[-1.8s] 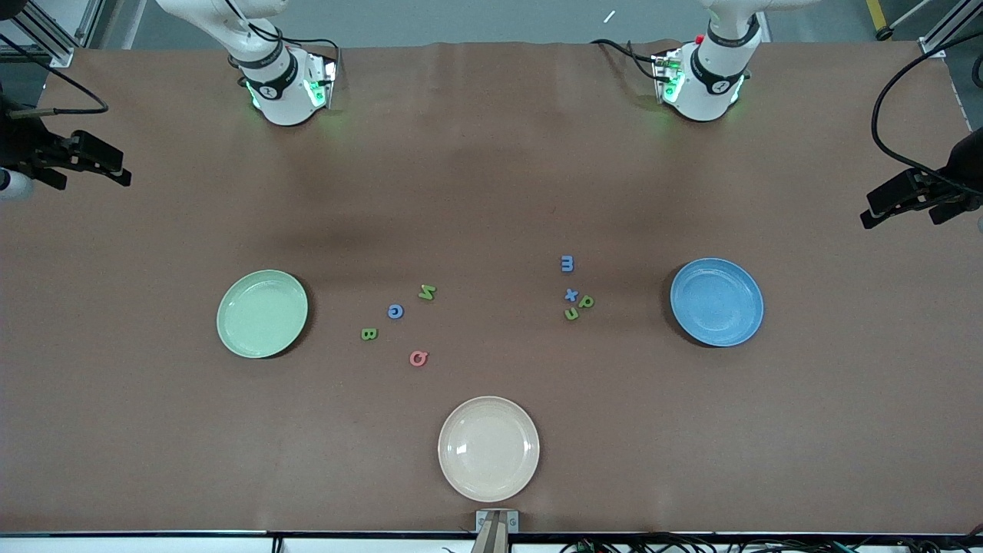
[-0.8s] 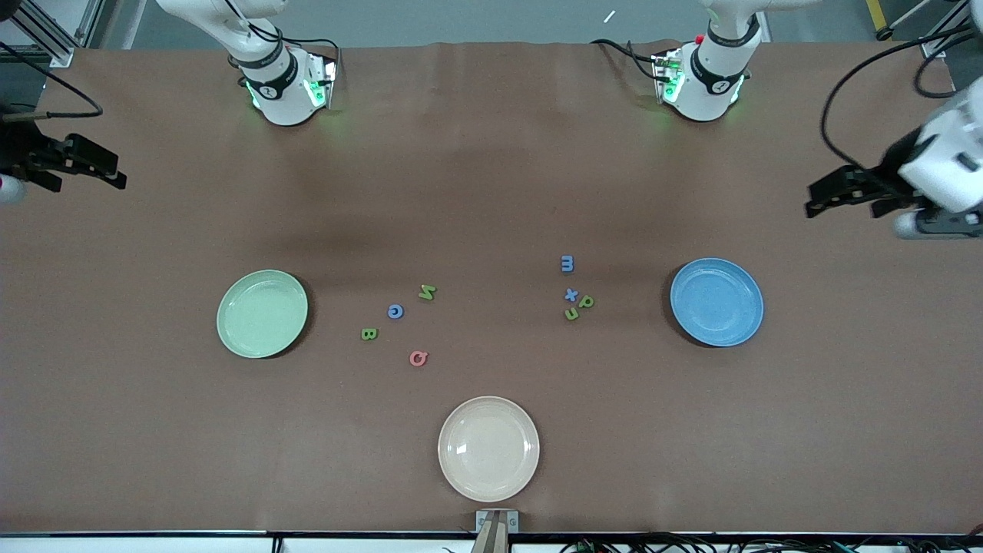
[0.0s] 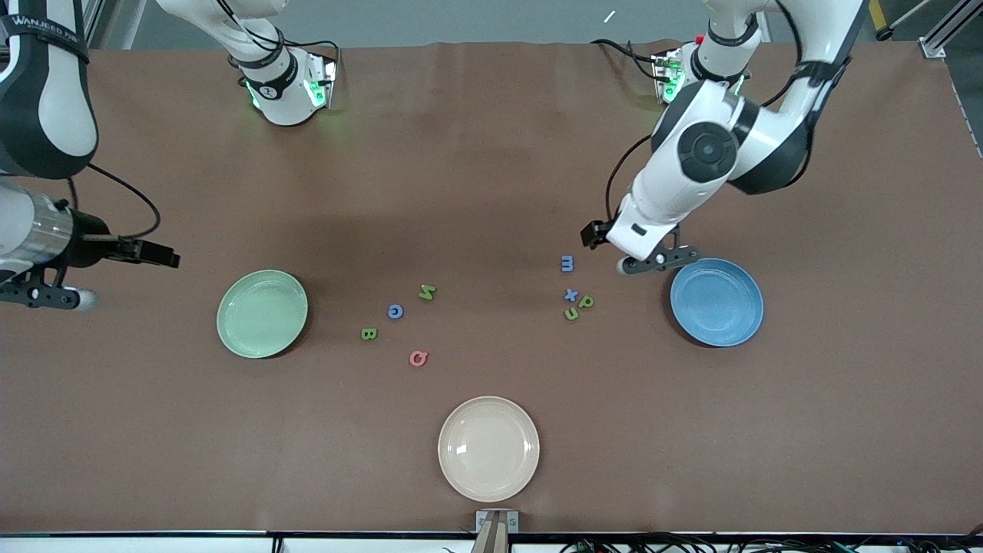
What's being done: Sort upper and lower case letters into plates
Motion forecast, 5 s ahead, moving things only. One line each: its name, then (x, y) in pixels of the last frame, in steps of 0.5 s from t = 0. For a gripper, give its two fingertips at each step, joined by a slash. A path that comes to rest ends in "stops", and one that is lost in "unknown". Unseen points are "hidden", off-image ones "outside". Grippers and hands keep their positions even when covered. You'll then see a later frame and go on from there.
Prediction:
robot's left gripper: (593, 245)/(638, 237) (560, 263)/(600, 255) (552, 267)/(590, 261) (553, 268)/(581, 263) (559, 267)/(569, 265) (582, 279)/(594, 276) (666, 300)/(678, 298) (729, 302)/(742, 302) (732, 304)/(744, 305) (727, 306)/(750, 308) (694, 310)/(737, 312)
robot's right gripper: (126, 256)/(175, 261) (237, 303)/(276, 320) (317, 322)/(356, 333) (332, 333)/(369, 336) (343, 338)/(376, 339) (348, 336)/(378, 337) (356, 336)/(375, 337) (349, 335)/(364, 335) (264, 334)/(279, 331) (274, 321)/(288, 319) (263, 324)/(293, 319)

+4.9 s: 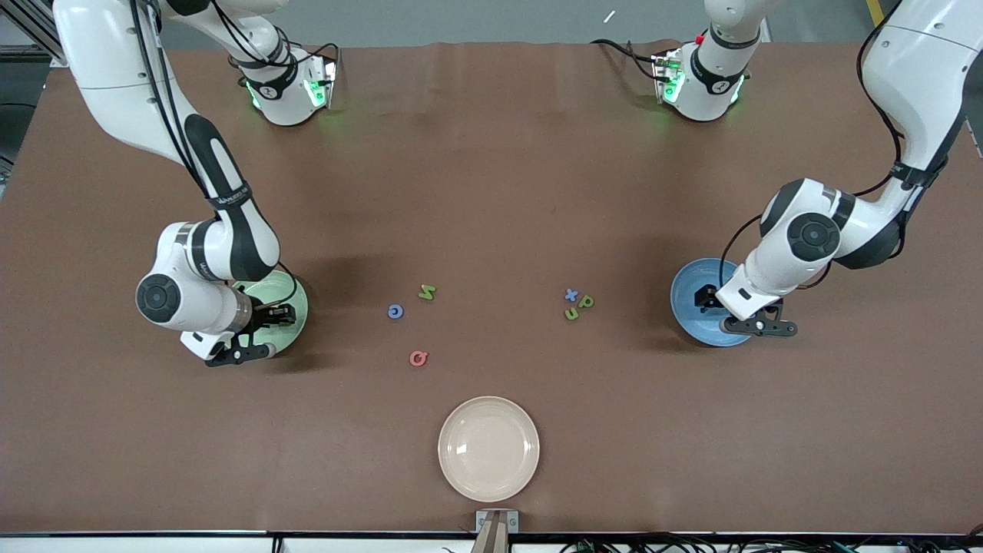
pink letter Q: (418, 358) (418, 358) (418, 358) hidden hidden hidden hidden hidden hidden (350, 350) hidden
robot's left gripper: (704, 310)/(746, 314) (660, 313)/(701, 305) (614, 315)/(633, 283) (587, 307)/(591, 270) (591, 310)/(594, 279) (587, 311)/(590, 280) (584, 312)/(587, 288) (584, 308)/(585, 296) (585, 311)/(588, 299) (617, 304)/(625, 293) (700, 285)/(712, 279)
robot's right gripper: (268, 323)/(291, 319) (286, 319)/(328, 322) (356, 330)/(395, 342) (397, 347)/(433, 363) (400, 356)/(432, 367) (399, 357)/(429, 368) (403, 359)/(426, 367) (406, 360)/(425, 366) (394, 354)/(408, 359) (300, 349)/(317, 351) (257, 315)/(272, 315)

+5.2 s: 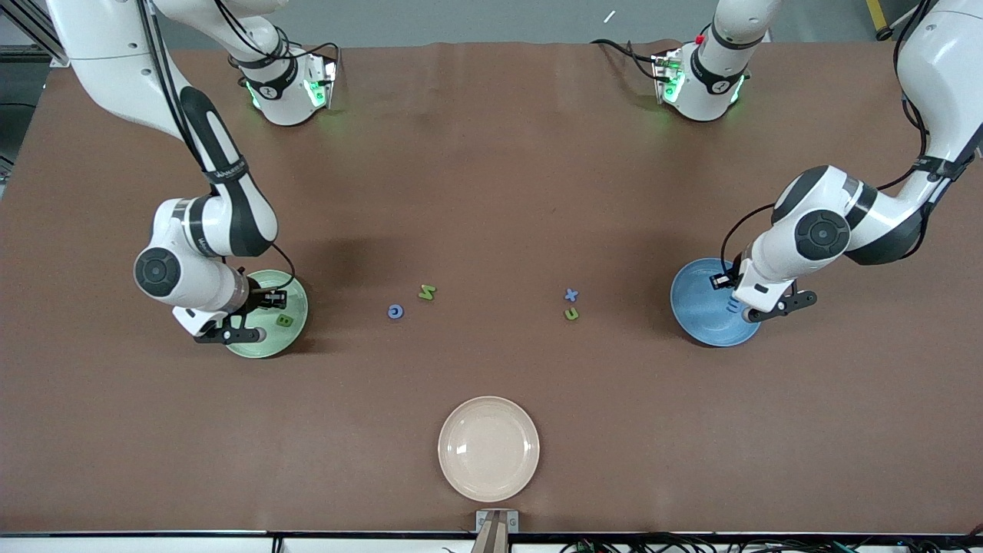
robot's left gripper: (721, 284)/(734, 280) (724, 289)/(737, 285) (722, 292)/(734, 289) (719, 293)/(735, 288) (676, 301)/(716, 296) (589, 291)/(630, 288) (563, 290)/(602, 289) (551, 300)/(588, 298) (553, 301)/(580, 299) (557, 300)/(572, 299) (564, 301)/(574, 301)
robot's right gripper: (267, 305)/(281, 304) (268, 300)/(284, 300) (253, 304)/(293, 304) (325, 295)/(366, 303) (356, 311)/(394, 318) (375, 308)/(410, 314) (383, 308)/(409, 313) (389, 311)/(403, 314) (359, 312)/(373, 314) (252, 319)/(267, 318) (252, 319)/(267, 318)

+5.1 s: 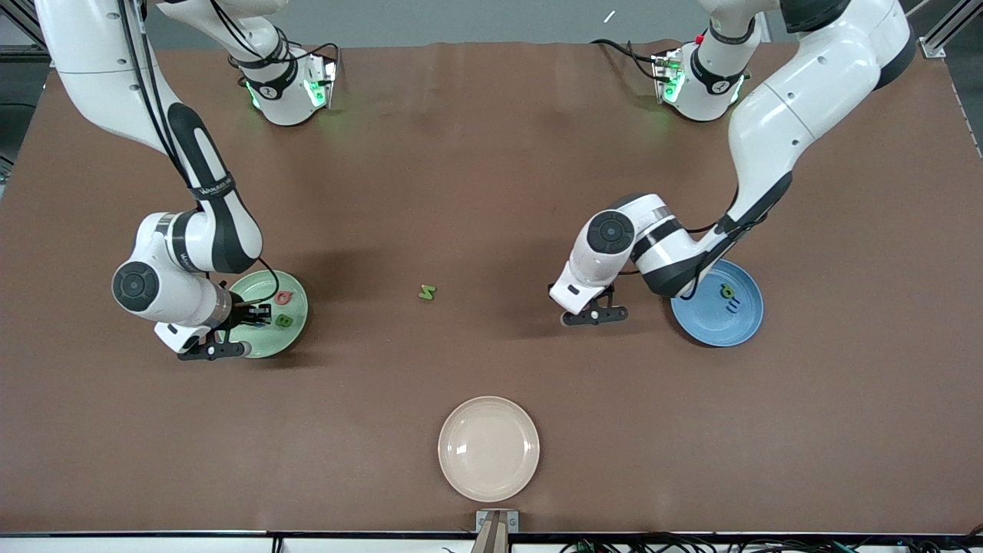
robot's left gripper: (567, 302)/(578, 301) (623, 296)/(634, 296) (698, 293)/(709, 293) (711, 287)/(722, 288) (702, 285)/(713, 286) (701, 285)/(714, 288) (685, 289)/(724, 294) (618, 294)/(659, 289) (567, 308)/(604, 293) (556, 322)/(590, 304) (561, 322)/(585, 310)
robot's right gripper: (252, 321)/(267, 320) (252, 322)/(266, 320) (242, 318)/(276, 316) (326, 300)/(364, 308) (385, 285)/(421, 298) (407, 283)/(439, 294) (415, 288)/(435, 295) (407, 295)/(420, 299) (312, 305)/(327, 306) (243, 301)/(258, 299) (251, 300)/(266, 298)

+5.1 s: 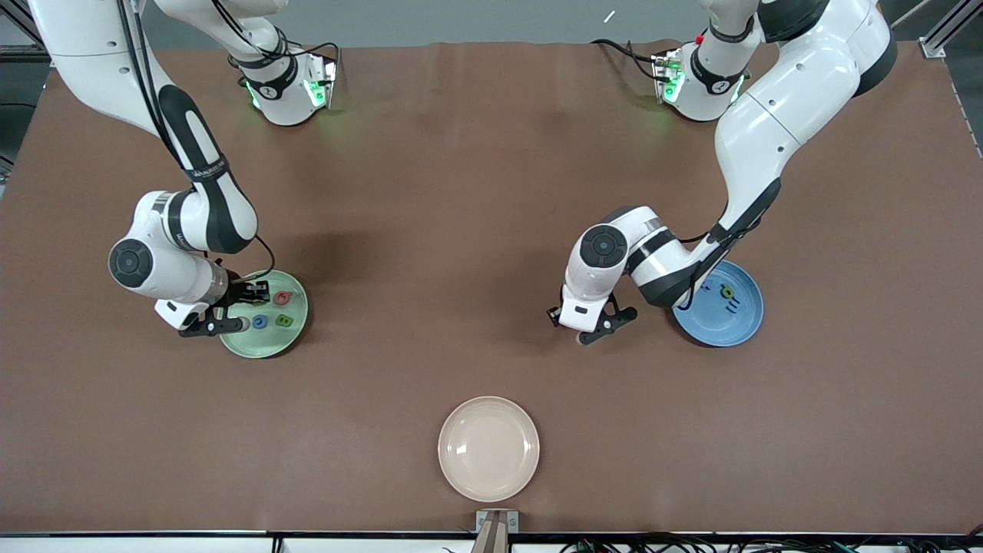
robot's left gripper: (562, 322)/(584, 310) (566, 321)/(579, 314) (575, 325)/(585, 321) (634, 314)/(646, 312) (686, 307)/(697, 307) (703, 307)/(714, 307) (705, 310)/(716, 311) (704, 312)/(718, 312) (692, 312)/(733, 314) (693, 315)/(734, 318) (672, 309)/(712, 312)
robot's right gripper: (252, 300)/(266, 298) (251, 302)/(265, 300) (249, 302)/(266, 300) (233, 301)/(271, 296) (184, 271)/(229, 267) (124, 246)/(177, 242) (110, 234)/(165, 230) (119, 234)/(174, 229) (110, 235)/(166, 230) (84, 237)/(143, 234) (27, 218)/(92, 217)

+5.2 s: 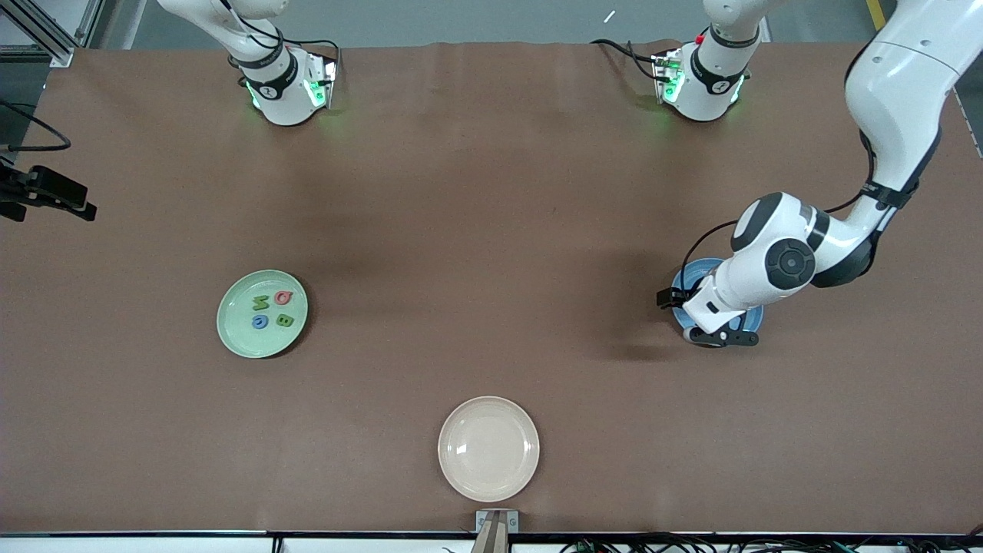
robot's left gripper: (663, 306)/(704, 309) (647, 305)/(688, 307) (652, 304)/(694, 305) (713, 298)/(760, 296) (792, 249)/(846, 246) (856, 214)/(917, 209) (853, 213)/(914, 209) (853, 213)/(915, 208) (854, 213)/(916, 208) (853, 213)/(915, 209) (835, 212)/(897, 210)
robot's right gripper: (29, 215)/(93, 214) (42, 201)/(105, 199) (56, 199)/(118, 195) (58, 194)/(120, 191) (67, 182)/(127, 178) (68, 180)/(128, 177) (65, 180)/(125, 177) stops

